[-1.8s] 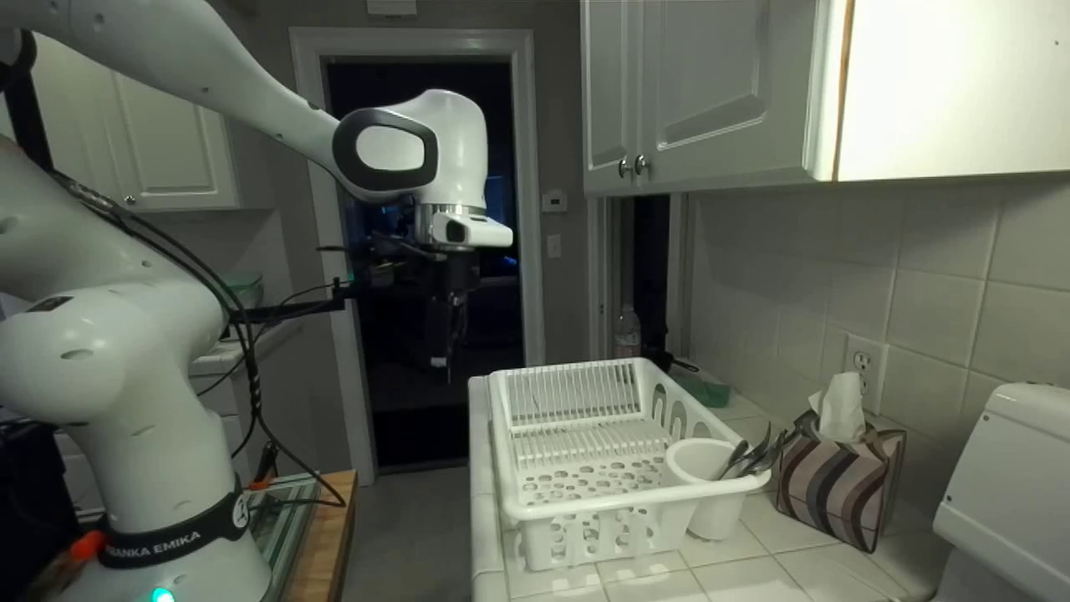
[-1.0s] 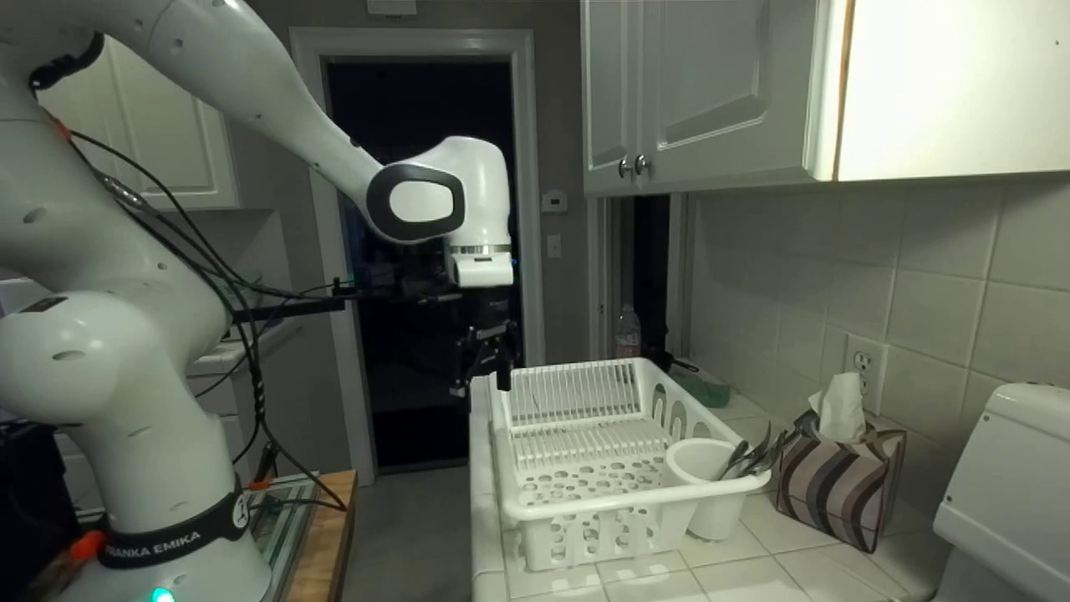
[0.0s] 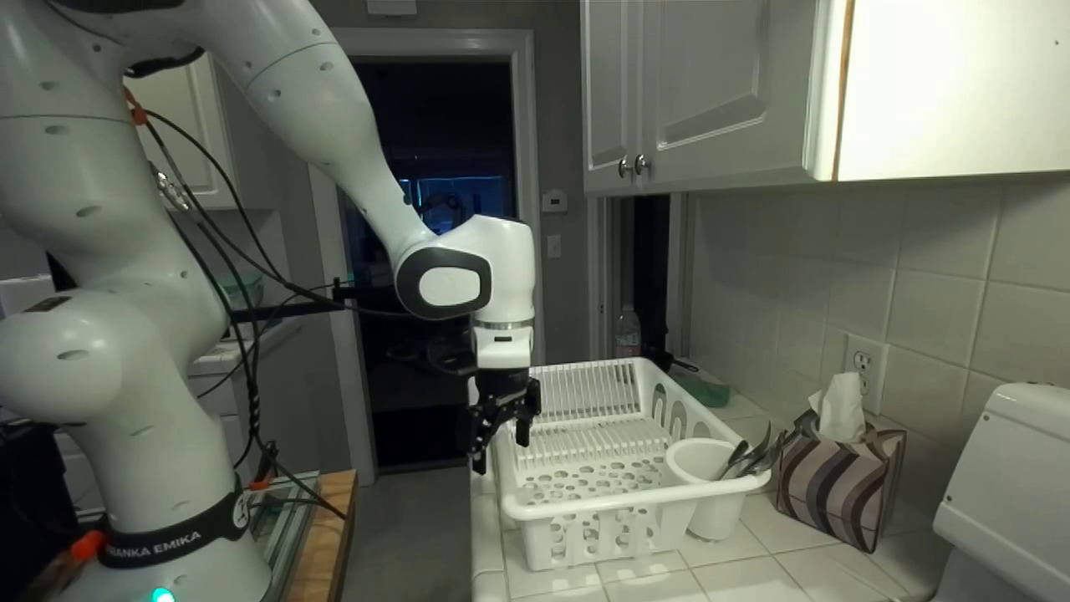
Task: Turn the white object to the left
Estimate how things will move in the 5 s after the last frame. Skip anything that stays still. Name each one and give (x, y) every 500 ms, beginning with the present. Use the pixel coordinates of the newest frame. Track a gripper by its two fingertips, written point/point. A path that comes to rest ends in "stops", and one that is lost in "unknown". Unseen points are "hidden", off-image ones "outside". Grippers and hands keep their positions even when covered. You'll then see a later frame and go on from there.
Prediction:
white plastic dish rack: (602, 463) (602, 463) (602, 463) (602, 463) (598, 459) (592, 453) (590, 450) stops
gripper: (482, 471)/(522, 446) (492, 478)/(516, 463) (501, 475)/(512, 467) (508, 473)/(508, 473) (504, 478)/(504, 478) (515, 480)/(515, 480) (530, 493)/(530, 493) (542, 492)/(542, 492) (568, 492)/(568, 492) (596, 500)/(596, 500) (610, 505)/(607, 502)

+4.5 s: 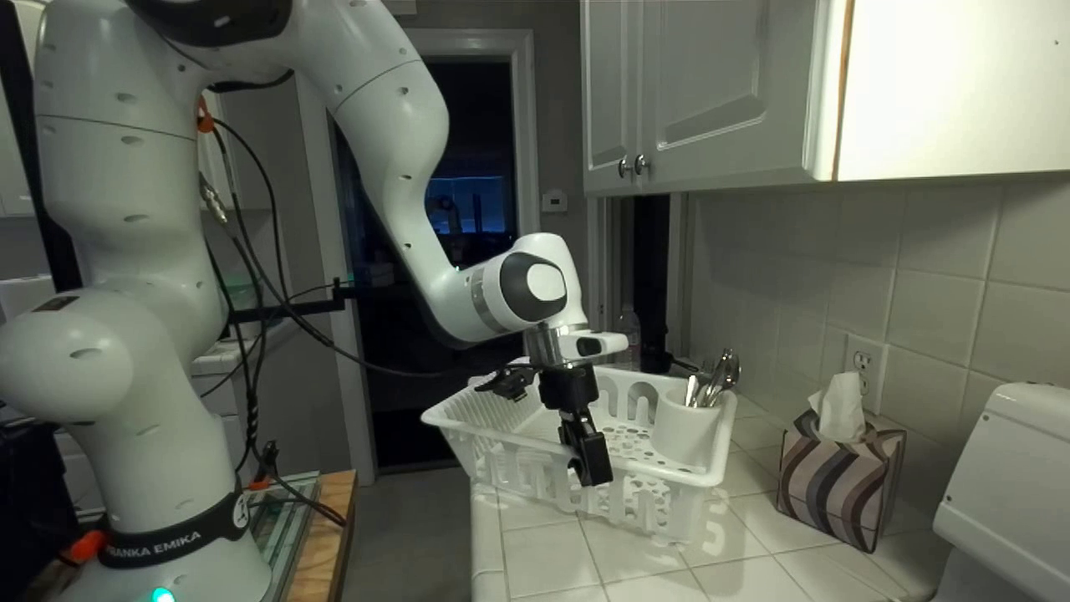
gripper: (594, 499)/(594, 499) (610, 504)/(607, 502) (593, 505)/(590, 488) (573, 494)/(586, 470) (570, 489)/(589, 465) (549, 477)/(574, 455) (543, 475)/(559, 461) (551, 468)/(554, 466) (557, 469)/(559, 467) (567, 482)/(567, 479) (584, 486)/(582, 484)

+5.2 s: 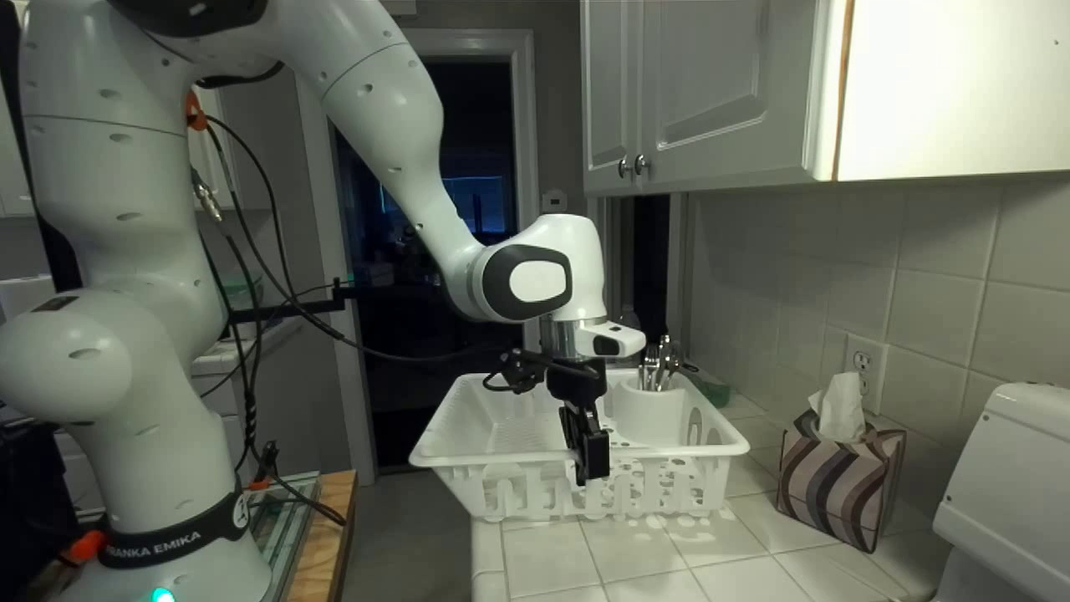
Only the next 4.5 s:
gripper: (588, 488)/(586, 485) (604, 488)/(602, 486) (617, 484)/(615, 483) (617, 484)/(616, 482) (613, 485)/(611, 483) (610, 484)/(609, 482) (608, 480)/(607, 477) (610, 480)/(609, 465) (617, 470)/(615, 442) (597, 437)/(602, 407)

